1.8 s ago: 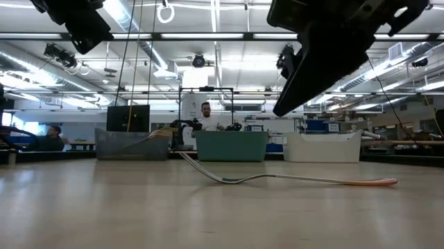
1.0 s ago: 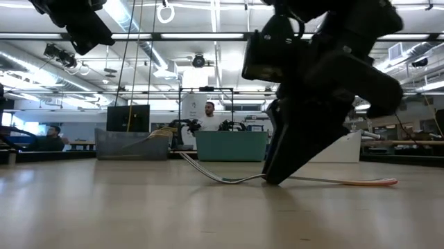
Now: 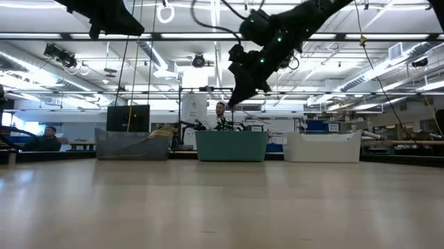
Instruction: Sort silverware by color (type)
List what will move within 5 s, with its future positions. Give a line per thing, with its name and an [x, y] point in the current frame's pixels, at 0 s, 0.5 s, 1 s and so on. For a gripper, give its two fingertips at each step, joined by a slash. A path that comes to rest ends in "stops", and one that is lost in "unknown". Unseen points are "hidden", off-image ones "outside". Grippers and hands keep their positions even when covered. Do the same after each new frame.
robot's left gripper: [142, 33]/[144, 30] [133, 42]/[136, 40] [127, 46]/[131, 45] [108, 37]/[112, 36] [85, 29]/[88, 26] [73, 16]/[76, 13] [77, 12]/[78, 8] [80, 10]/[81, 6] [108, 52]/[109, 48] [119, 85]/[120, 82] [118, 88]/[120, 85]
robot's right gripper: [230, 108]/[230, 108] [227, 108]/[227, 108] [230, 114]/[232, 114] [219, 84]/[221, 84] [211, 62]/[213, 64] [234, 49]/[236, 52] [255, 49]/[257, 53] [267, 68]/[269, 72] [268, 69]/[270, 73] [272, 83]/[274, 86] [286, 104]/[288, 108]

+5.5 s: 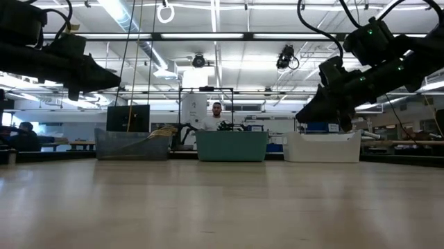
robot's left gripper: [119, 84]/[121, 81] [119, 83]/[121, 79] [119, 82]/[121, 79] [119, 82]/[121, 79] [120, 82]/[121, 78] [122, 74]/[121, 70] stops
robot's right gripper: [296, 118]/[298, 121] [296, 118]/[298, 121] [295, 101]/[297, 105] [311, 65]/[311, 71] [325, 51]/[323, 57] [338, 24]/[335, 31] stops

